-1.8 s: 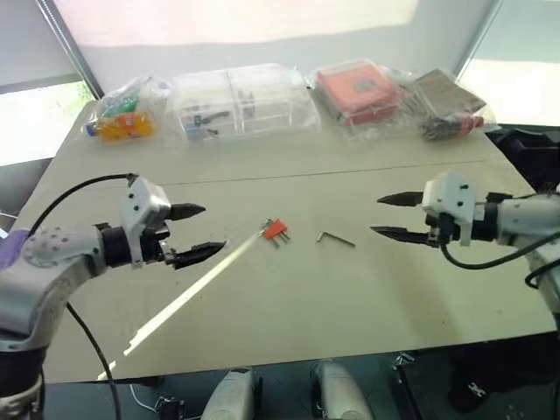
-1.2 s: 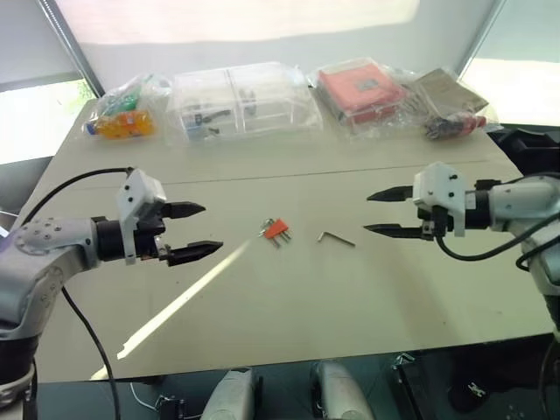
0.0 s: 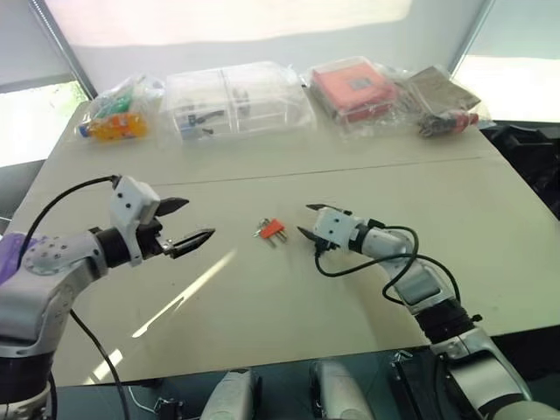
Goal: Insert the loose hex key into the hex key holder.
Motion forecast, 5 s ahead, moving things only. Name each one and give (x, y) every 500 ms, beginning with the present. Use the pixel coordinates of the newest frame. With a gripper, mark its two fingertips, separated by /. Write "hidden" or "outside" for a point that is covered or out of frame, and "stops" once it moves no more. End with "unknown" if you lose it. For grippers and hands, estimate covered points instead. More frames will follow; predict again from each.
red hex key holder with keys: (271, 230) (268, 231) (264, 233) (261, 234) (257, 234) (261, 231) (264, 227) (268, 189) (256, 161) stops
left gripper: (190, 200)/(215, 230) (187, 203)/(214, 231) (187, 204)/(216, 232) (186, 204)/(215, 232) (186, 204)/(215, 232) (185, 197)/(215, 225) (185, 190)/(214, 219) (215, 157)/(239, 179) (249, 140)/(267, 155) (257, 151)/(274, 167) (259, 154)/(273, 168)
right gripper: (305, 206)/(297, 227) (286, 213)/(277, 234) (279, 219)/(272, 242) (275, 220)/(268, 242) (267, 224)/(262, 248) (267, 221)/(264, 240) (267, 219)/(267, 232) (272, 179)/(272, 192) (264, 147)/(265, 162) stops

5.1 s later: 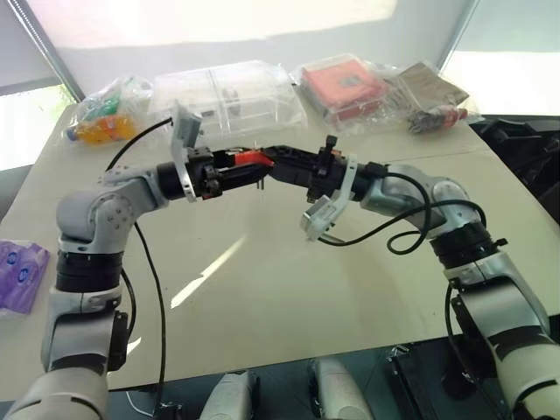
red hex key holder with keys: (252, 163) (253, 158) (255, 166) (260, 173) (241, 158) (243, 157) (255, 167) (257, 175) (255, 173) (255, 168) (255, 163)
metal L-shaped hex key: (324, 235) (324, 235) (324, 235) (324, 235) (324, 235) (324, 235) (327, 236) (333, 237) (333, 237) (319, 166) (307, 120)
left gripper: (260, 154)/(273, 167) (266, 157)/(270, 161) (270, 165)/(273, 168) (275, 174)/(278, 177) (255, 158)/(260, 161) (257, 157)/(261, 161) (267, 168)/(271, 172) (269, 176)/(273, 180) (269, 175)/(272, 178) (267, 169)/(271, 173) (267, 164)/(271, 167)
right gripper: (260, 149)/(263, 164) (262, 152)/(263, 164) (263, 151)/(266, 171) (270, 140)/(271, 180) (296, 154)/(292, 193) (309, 163)/(302, 204) (324, 192)/(312, 227) (326, 215)/(315, 241) (322, 224)/(318, 230) (310, 152)/(306, 156) (304, 99)/(299, 102)

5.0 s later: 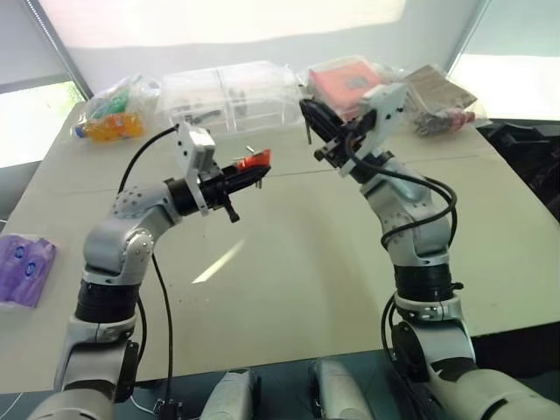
red hex key holder with keys: (255, 163) (260, 162) (259, 155) (260, 155) (260, 155) (262, 155) (262, 154) (261, 153) (261, 153) (263, 155) (265, 157)
metal L-shaped hex key: (307, 120) (280, 98) (267, 115) (266, 111) (265, 111) (267, 113) (267, 112) (269, 110) (271, 113) (273, 130) (276, 147)
left gripper: (267, 164)/(271, 167) (272, 163)/(277, 166) (271, 154)/(276, 157) (272, 155)/(276, 158) stops
right gripper: (304, 99)/(299, 102) (277, 72)/(272, 75) (263, 91)/(258, 94) (262, 86)/(257, 89) (260, 85)/(255, 88) (263, 87)/(257, 89) (263, 86)/(258, 89) (265, 85)/(260, 88) (271, 86)/(265, 90) (292, 97)/(280, 104) (314, 107)/(296, 118)

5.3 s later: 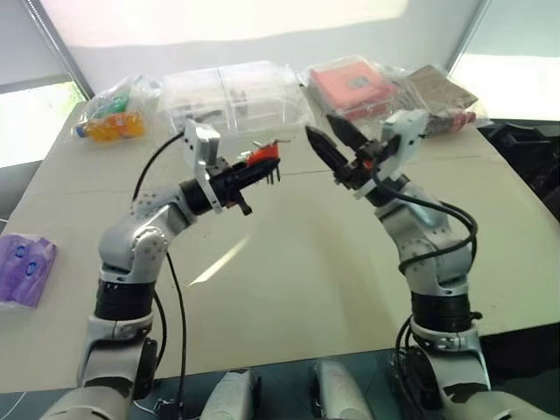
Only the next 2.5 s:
red hex key holder with keys: (266, 157) (303, 201) (318, 238) (315, 250) stops
metal L-shaped hex key: (277, 157) (314, 200) (329, 238) (326, 250) stops
left gripper: (277, 157)/(280, 159) (313, 200)/(317, 202) (329, 236)/(334, 238) (326, 242)/(335, 244) (294, 215)/(308, 232) (263, 199)/(277, 233)
right gripper: (326, 114)/(305, 126) (382, 134)/(359, 144) (390, 143)/(366, 152) (389, 141)/(365, 150) (371, 181)/(354, 198) (361, 232)/(354, 258)

